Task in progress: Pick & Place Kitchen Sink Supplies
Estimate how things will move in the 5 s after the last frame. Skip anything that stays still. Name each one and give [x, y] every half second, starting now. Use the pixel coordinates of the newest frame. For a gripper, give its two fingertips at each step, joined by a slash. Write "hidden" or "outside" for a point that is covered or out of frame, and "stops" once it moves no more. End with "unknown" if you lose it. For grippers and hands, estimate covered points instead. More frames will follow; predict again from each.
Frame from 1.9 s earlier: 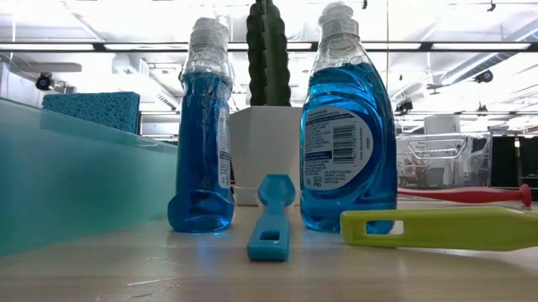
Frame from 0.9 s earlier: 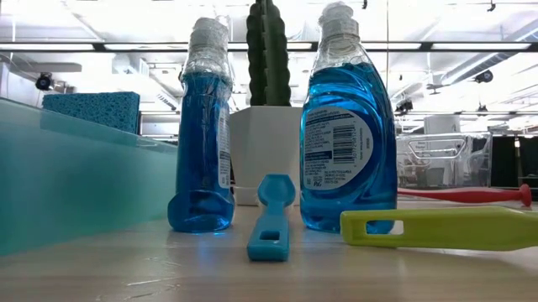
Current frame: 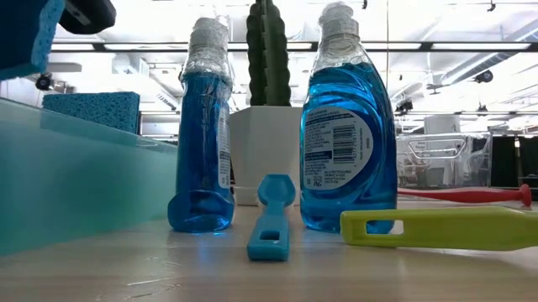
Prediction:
blue sponge: [24, 35] [17, 39] [13, 39] [15, 39] [13, 42] [11, 55] [10, 55] [13, 62] stops
robot's left gripper: [0, 4]/outside outside outside outside outside outside outside outside outside stops

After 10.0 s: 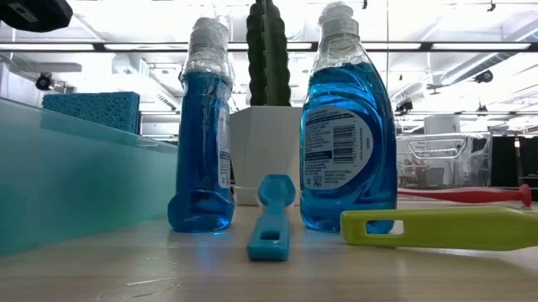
blue dish soap bottle: [346, 133] [346, 133] [346, 133] [346, 133] [346, 133] [346, 133] [346, 133] [347, 133] [348, 136] [344, 135] [359, 114]
blue dish brush: [272, 218] [272, 218] [272, 218] [272, 218] [272, 218] [272, 218] [272, 218] [272, 218] [272, 218] [257, 220] [236, 222]
robot's left gripper: outside [32, 41]/outside [146, 23]/[148, 6] [151, 14]/[153, 0] outside outside stops
robot's right gripper: outside outside outside outside outside outside outside/[366, 2] outside/[351, 38] [331, 31]/[357, 75] [334, 48]/[351, 72] [358, 38]/[371, 56]

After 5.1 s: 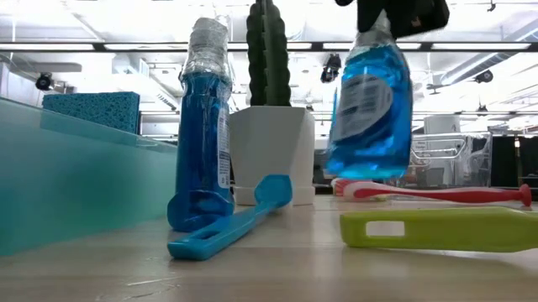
blue dish soap bottle: [371, 105] [372, 60] [363, 50] [385, 84] [424, 116] [435, 139] [456, 154] stops
robot's right gripper: [365, 33]/[377, 49] [369, 12]/[379, 22] [366, 18]/[377, 24] [382, 57]/[393, 59] [413, 91]/[424, 91] [428, 113]/[440, 111] [442, 132]/[456, 130] [436, 131]/[450, 130] [438, 134]/[453, 133] [431, 131]/[456, 129] [414, 100]/[438, 103]

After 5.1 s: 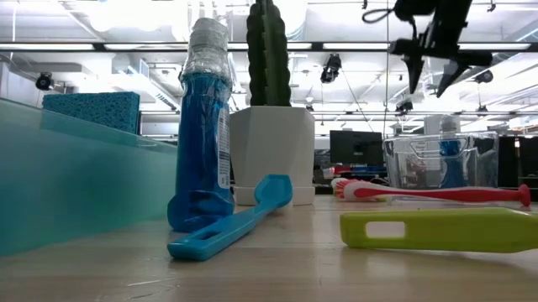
blue dish soap bottle: [203, 131] [203, 131] [203, 131] [203, 131] [203, 131] [203, 131] [202, 131] [205, 125] [226, 89] [284, 45] [373, 37]
robot's right gripper: [410, 94]/[434, 98] [368, 41]/[384, 57] outside/[376, 24] outside outside/[268, 11] [205, 12]/[217, 51] [186, 43]/[203, 78] [192, 54]/[204, 76] [214, 16]/[223, 38] outside outside/[351, 0]

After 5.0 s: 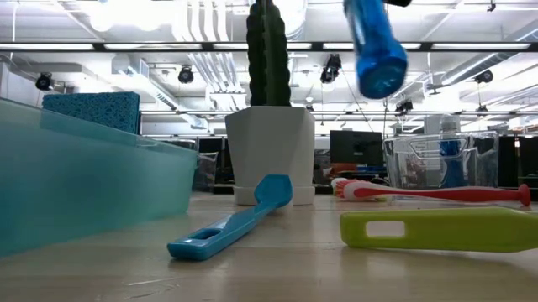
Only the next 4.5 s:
blue dish soap bottle: [451, 154] [451, 154] [451, 154] [451, 154] [451, 154] [445, 155] stops
blue dish soap bottle: [373, 37] [383, 35] [388, 63] [393, 92] [398, 120] [403, 133] [406, 147] [406, 159] stops
robot's right gripper: outside/[351, 0] outside/[373, 6] [378, 35]/[384, 38] [373, 66]/[379, 68] [385, 93]/[391, 95] [390, 104]/[396, 105] [391, 117]/[397, 118] [393, 135]/[399, 135] [391, 136]/[398, 136] [397, 127]/[406, 128]

